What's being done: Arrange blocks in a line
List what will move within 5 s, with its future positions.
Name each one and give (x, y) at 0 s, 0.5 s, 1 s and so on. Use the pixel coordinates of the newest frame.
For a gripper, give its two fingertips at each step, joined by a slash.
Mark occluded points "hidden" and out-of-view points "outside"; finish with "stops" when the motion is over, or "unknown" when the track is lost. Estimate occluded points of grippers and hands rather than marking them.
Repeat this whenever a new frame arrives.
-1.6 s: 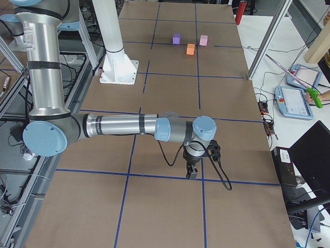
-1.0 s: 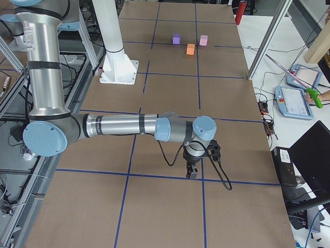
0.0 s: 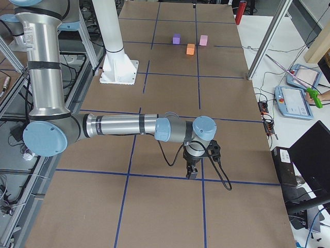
right gripper: (194, 8)/(194, 5) (193, 18)/(193, 14) (193, 28)/(193, 24) (190, 36)/(191, 32) (188, 42)/(189, 39) (188, 47)/(188, 43) (189, 48)/(189, 45) (190, 50)/(190, 46) (191, 51)/(191, 47) (192, 51)/(192, 47) (194, 44)/(194, 41)

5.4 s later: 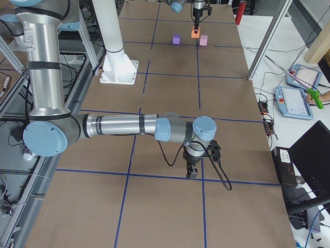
orange block: (195, 33) (191, 27) (188, 25) (189, 30) (188, 35) (187, 38) stops
right gripper: (196, 34)/(196, 30) (192, 28)/(192, 25) (189, 26)/(189, 23) (189, 31)/(189, 28) (189, 36)/(189, 33) (188, 39)/(188, 36) (188, 38)/(188, 35) (189, 37)/(189, 34) (195, 22)/(195, 18) outside outside

